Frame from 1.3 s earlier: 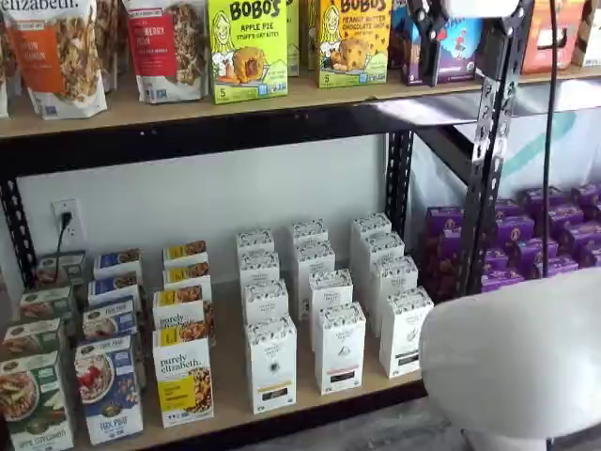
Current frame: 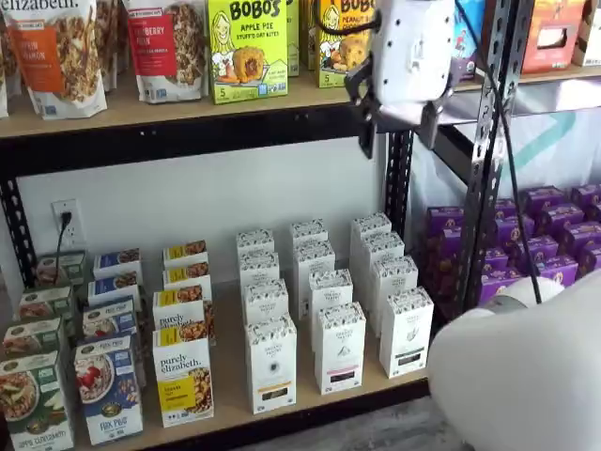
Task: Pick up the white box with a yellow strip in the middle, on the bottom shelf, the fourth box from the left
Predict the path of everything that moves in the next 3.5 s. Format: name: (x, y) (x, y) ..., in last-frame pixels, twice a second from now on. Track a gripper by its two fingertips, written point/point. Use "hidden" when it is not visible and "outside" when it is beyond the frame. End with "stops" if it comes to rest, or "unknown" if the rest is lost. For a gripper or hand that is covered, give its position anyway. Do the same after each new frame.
gripper: (370, 148)/(424, 140) (333, 182)/(385, 173) (303, 216)/(353, 207) (285, 236)/(332, 226) (268, 273)/(312, 263) (266, 303)/(308, 294) (268, 314)/(307, 305) (263, 322)/(300, 313)

